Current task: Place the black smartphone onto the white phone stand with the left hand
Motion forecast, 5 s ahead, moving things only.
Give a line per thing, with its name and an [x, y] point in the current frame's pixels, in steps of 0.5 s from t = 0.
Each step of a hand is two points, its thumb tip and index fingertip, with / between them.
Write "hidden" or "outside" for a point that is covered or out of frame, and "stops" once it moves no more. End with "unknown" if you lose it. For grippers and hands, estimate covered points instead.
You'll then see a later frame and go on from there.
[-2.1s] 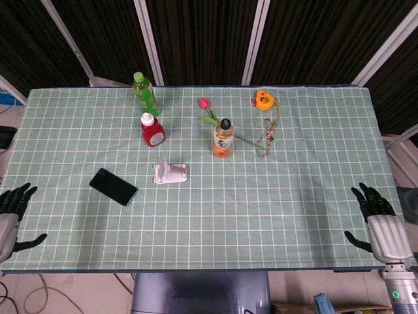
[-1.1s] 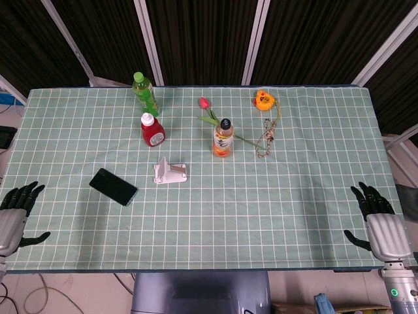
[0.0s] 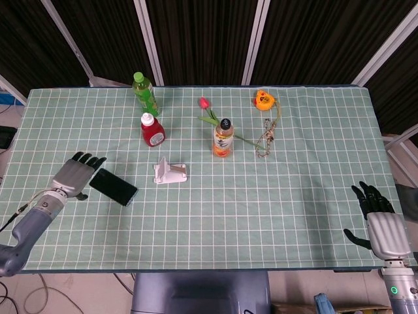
black smartphone: [114, 187] [114, 187] [114, 187] [114, 187] [114, 187] [114, 187] [113, 189] [119, 184] [129, 175] [148, 165] [157, 163]
left robot hand: [87, 196]/[106, 158] [96, 198]/[117, 163] [102, 199]/[123, 168] [105, 200]/[123, 171] [107, 200]/[125, 172] [108, 199]/[125, 173] [107, 200]/[123, 175] [115, 196]/[127, 171] [129, 188]/[134, 163] [150, 179]/[148, 154] [161, 177]/[162, 156]

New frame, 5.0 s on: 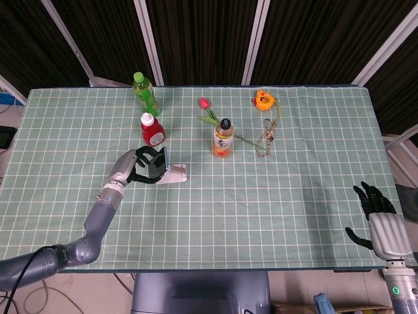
left robot hand: [161, 177]/[162, 156] [162, 176]/[163, 155] [163, 176]/[164, 155] [163, 176]/[165, 155] [163, 177]/[165, 156] [162, 177]/[164, 156] [161, 177]/[162, 157] [158, 178]/[158, 154] [153, 175]/[153, 147] [151, 177]/[150, 147] [104, 200]/[103, 161]

